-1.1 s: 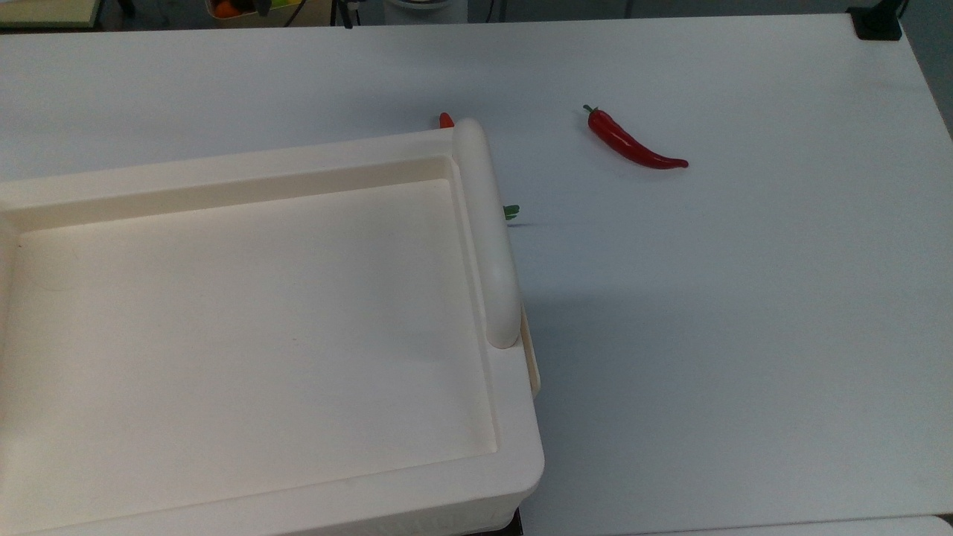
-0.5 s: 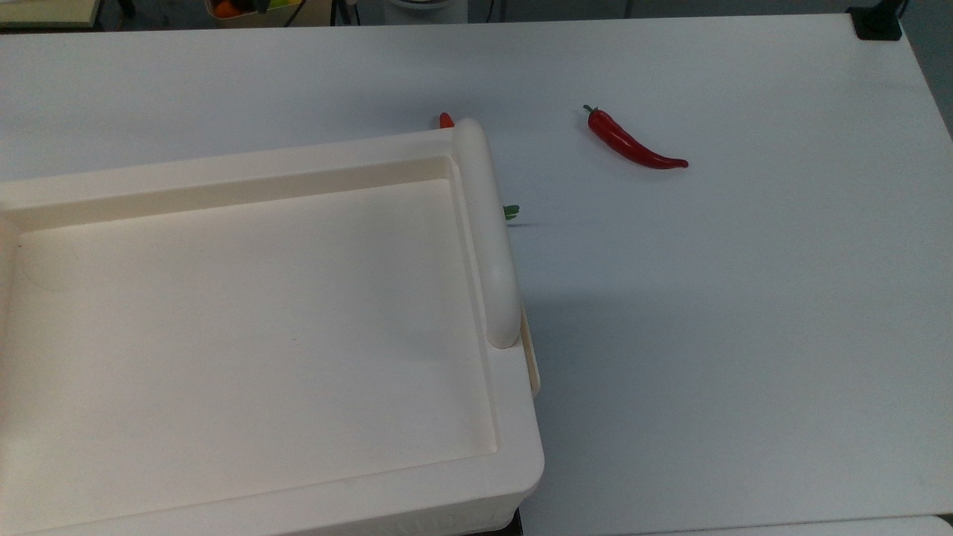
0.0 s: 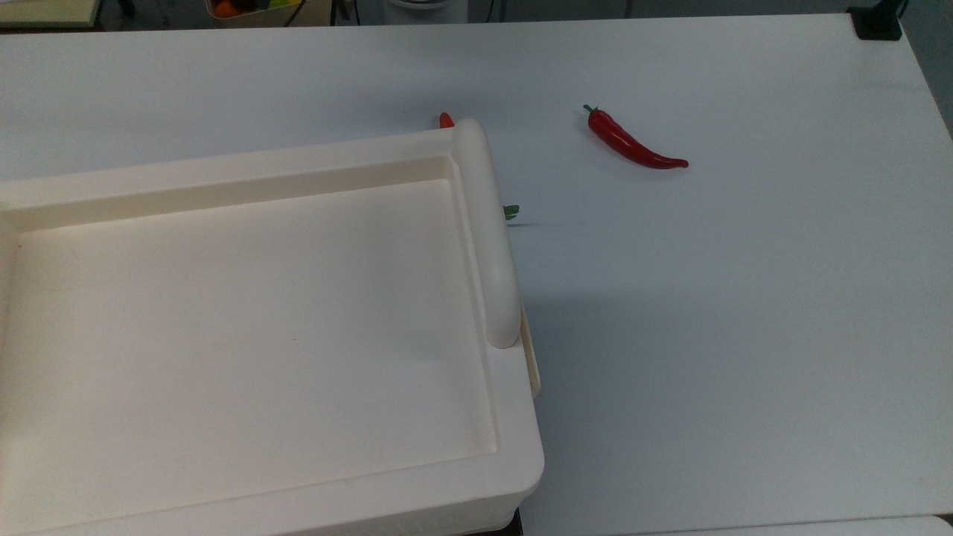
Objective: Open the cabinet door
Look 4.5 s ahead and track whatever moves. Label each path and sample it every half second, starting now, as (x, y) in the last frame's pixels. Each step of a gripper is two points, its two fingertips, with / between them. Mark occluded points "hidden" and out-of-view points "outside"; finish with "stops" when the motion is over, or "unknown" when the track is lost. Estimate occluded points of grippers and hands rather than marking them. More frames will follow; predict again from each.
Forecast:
cream cabinet door: hidden hidden hidden hidden hidden hidden hidden (271, 213) (257, 195) (242, 181)
black two-finger gripper: (262, 9)/(345, 19) (276, 23)/(358, 25) (279, 104)/(372, 102) (320, 159)/(411, 153) (346, 185)/(434, 178) (395, 202)/(414, 201) (392, 197)/(412, 195) (362, 123)/(396, 120) (256, 65)/(336, 62) outside

